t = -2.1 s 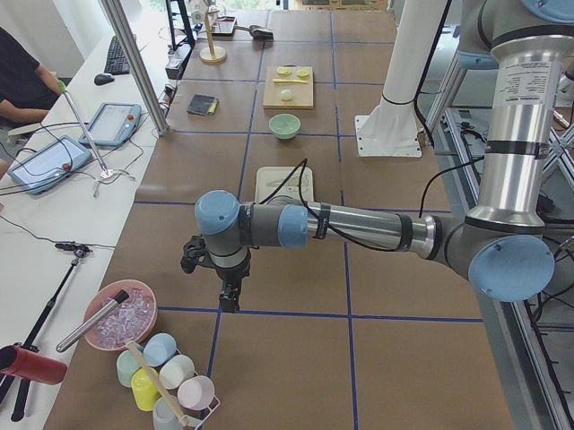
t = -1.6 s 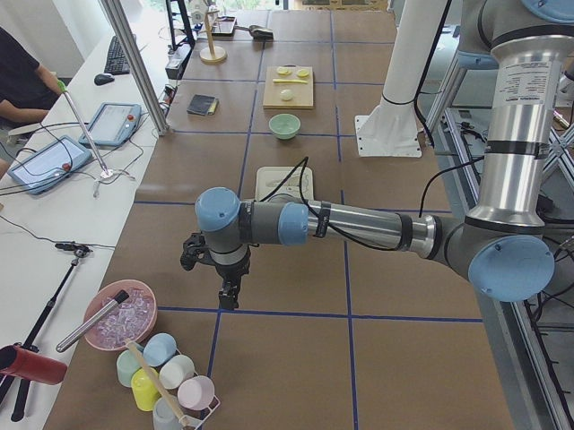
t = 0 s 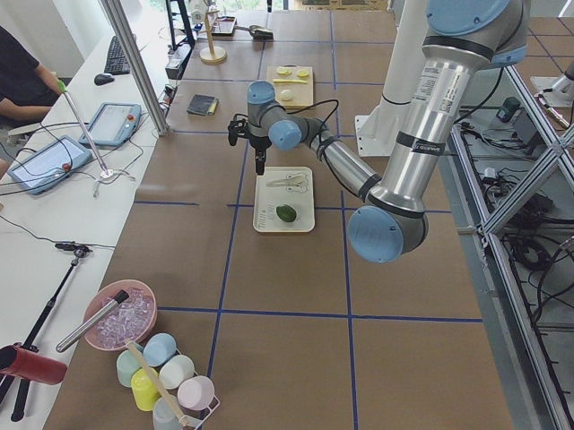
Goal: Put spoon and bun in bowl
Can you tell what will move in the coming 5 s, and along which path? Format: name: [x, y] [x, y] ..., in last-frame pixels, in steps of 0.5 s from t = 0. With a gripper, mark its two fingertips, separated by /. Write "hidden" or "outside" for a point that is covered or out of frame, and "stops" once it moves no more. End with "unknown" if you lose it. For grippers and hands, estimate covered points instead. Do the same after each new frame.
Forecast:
white spoon: [286, 181] [286, 181] [286, 181] [286, 181] [285, 179] [283, 174] [280, 168] [278, 157] [277, 138] [275, 119] [276, 120]
robot's left gripper: [261, 175]/[262, 156] [272, 180]/[271, 163] [277, 187]/[276, 172] [279, 189]/[278, 175] [279, 189]/[278, 177] [279, 186]/[279, 183] [278, 179]/[277, 176] [265, 161]/[265, 158] [261, 133]/[260, 130] [265, 121]/[264, 118] [268, 122]/[266, 119]
robot's right gripper: [271, 12]/[271, 6] [269, 14]/[269, 8] [267, 16]/[267, 10] [266, 23]/[268, 17] [266, 26]/[268, 21] [265, 27]/[267, 22] [265, 39]/[268, 33] [270, 62]/[273, 55] [283, 85]/[284, 76] [290, 95]/[290, 85] [289, 99]/[290, 90]

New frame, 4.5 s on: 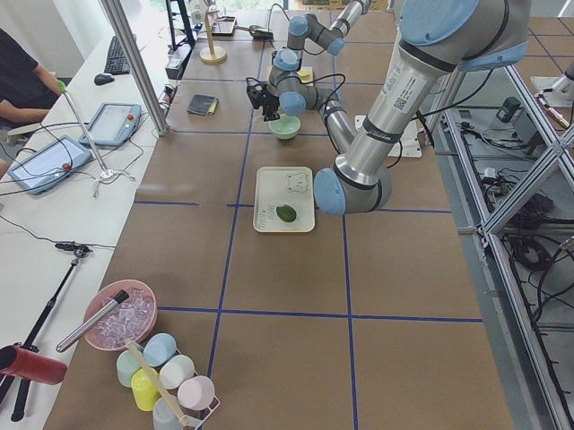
white spoon: [275, 117] [276, 120] [276, 123] [276, 126] [278, 129] [279, 130] [279, 130] [279, 130] hidden hidden hidden
robot's left gripper: [266, 121]/[264, 118] [268, 122]/[266, 119] [270, 125]/[269, 122] [271, 127]/[270, 123] [276, 127]/[271, 116] [272, 131]/[267, 113] [253, 141]/[253, 124] [227, 158]/[233, 142] [202, 188]/[215, 173] [195, 210]/[210, 193] [190, 234]/[208, 214]
robot's right gripper: [290, 96]/[291, 86] [289, 98]/[290, 90] [285, 93]/[285, 91] [280, 88]/[280, 87] [280, 86]/[280, 85] [280, 88]/[280, 87] [286, 98]/[286, 97] [286, 111]/[286, 109] [283, 114]/[283, 113] [281, 116]/[282, 108] [282, 113]/[282, 104]

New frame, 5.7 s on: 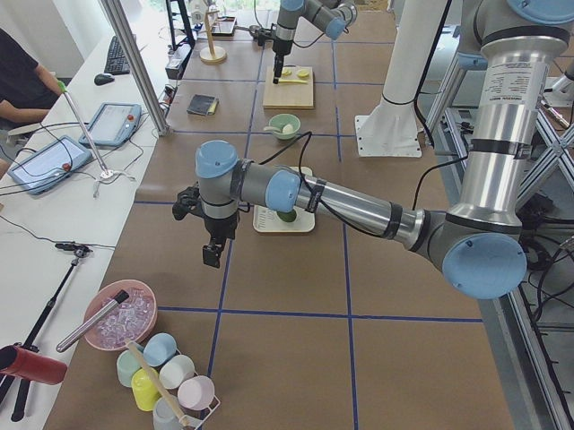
robot's left gripper: [221, 271]/[234, 245] [234, 298]/[244, 267] [241, 306]/[250, 274] [243, 307]/[251, 275] [245, 309]/[253, 277] [247, 312]/[255, 279] [247, 312]/[255, 280] stops
robot's right gripper: [274, 71]/[274, 59] [270, 30]/[268, 21] [277, 7]/outside outside [287, 1]/outside [288, 2]/outside [285, 5]/outside stops

